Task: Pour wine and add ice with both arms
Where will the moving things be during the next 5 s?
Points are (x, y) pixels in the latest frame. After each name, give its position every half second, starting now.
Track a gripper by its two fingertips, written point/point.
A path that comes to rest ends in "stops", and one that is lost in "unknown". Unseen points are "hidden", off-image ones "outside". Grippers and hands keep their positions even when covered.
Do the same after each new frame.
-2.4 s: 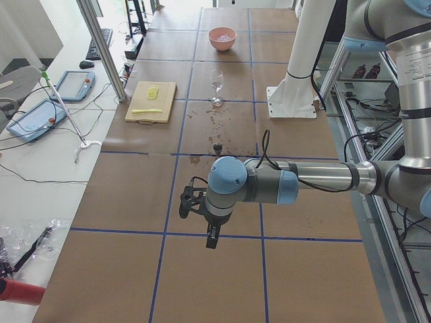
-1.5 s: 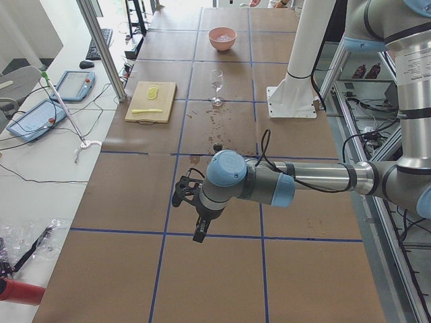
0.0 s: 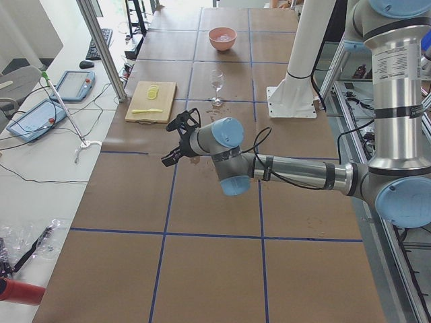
robot's left gripper: (164, 161)/(180, 147) (178, 141)/(189, 127) (193, 142)/(203, 128) (206, 147)/(213, 134) (213, 154)/(219, 140) (215, 159)/(220, 145) (215, 160)/(219, 150) (213, 157)/(216, 150) (213, 158)/(215, 151) (213, 158)/(215, 152) (213, 155)/(214, 152)

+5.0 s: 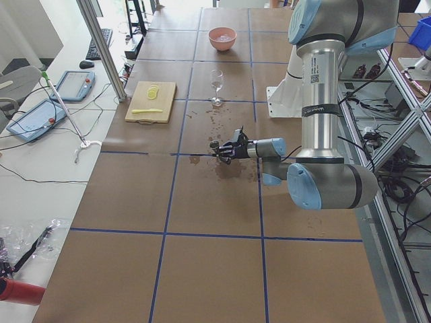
steel jigger: (216, 150) (216, 134) (216, 118) (215, 102) (216, 94) (216, 86) (216, 77) (215, 77) (214, 76) stops
robot's left gripper: (213, 154)/(214, 151) (213, 144)/(214, 141) (213, 124)/(215, 122) (211, 103)/(213, 102) (208, 89)/(210, 88) (210, 79)/(212, 78) (211, 79)/(213, 79) (210, 79)/(212, 80) (209, 76)/(210, 78) stops

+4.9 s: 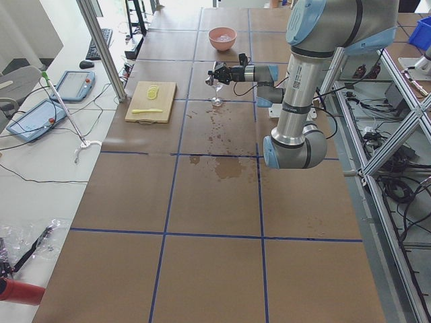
steel jigger: (213, 74) (212, 73) (212, 69) (213, 64) (213, 60) (215, 68) (216, 85) (219, 104) (224, 124) (224, 136) (222, 141)
robot's left gripper: (208, 74)/(209, 77) (208, 71)/(209, 75) (208, 69)/(209, 72) (208, 61)/(209, 65) (208, 59)/(209, 61) (209, 67)/(210, 68) (210, 84)/(212, 85) (213, 105)/(215, 105) (218, 126)/(221, 125) (219, 139)/(222, 136) (218, 146)/(220, 143)

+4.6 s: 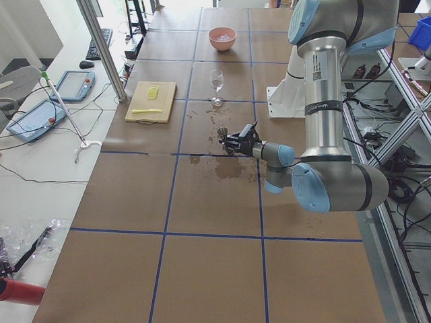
steel jigger: (224, 139) (222, 142) (220, 146) (218, 149) (218, 149) (218, 149) (218, 150) (219, 150) stops
robot's left gripper: (219, 141)/(222, 138) (218, 147)/(219, 144) (215, 151)/(217, 148) (215, 153)/(217, 150) (215, 154)/(217, 151) (215, 152)/(216, 149) (215, 152)/(216, 149) (215, 153)/(216, 150) (215, 154)/(217, 150) (214, 155)/(218, 149) (213, 158)/(220, 145)

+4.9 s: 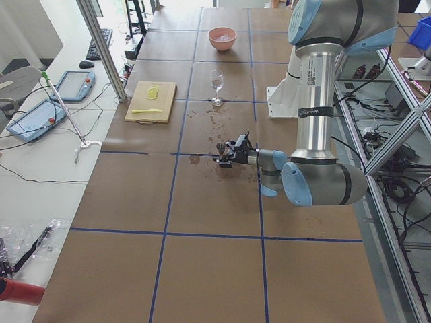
robot's left gripper: (213, 158)/(221, 145) (211, 155)/(218, 141) (210, 145)/(218, 131) (200, 140)/(209, 127) (173, 145)/(185, 135) (147, 164)/(160, 154) (140, 192)/(152, 178) (154, 225)/(160, 203) (188, 231)/(190, 207) (200, 232)/(206, 208) (195, 236)/(204, 214)

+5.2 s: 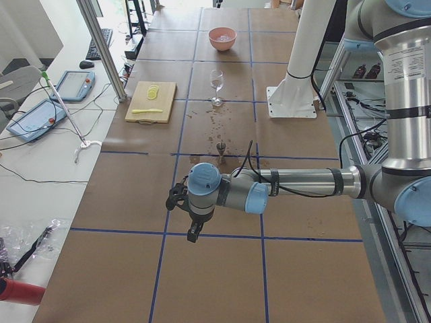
clear ice cube: (222, 37) (222, 37) (222, 37) (222, 37) (222, 37) (222, 37) (217, 36) (211, 36) (212, 46) (215, 60) (216, 67)
robot's right gripper: (219, 10)/(218, 5) (221, 23)/(220, 17) (222, 34)/(221, 28) (222, 40)/(222, 35) (223, 42)/(222, 37) (222, 40)/(222, 38) (218, 33)/(218, 32) (210, 35)/(210, 33) (213, 46)/(213, 44) (214, 63)/(214, 61) (215, 72)/(215, 69)

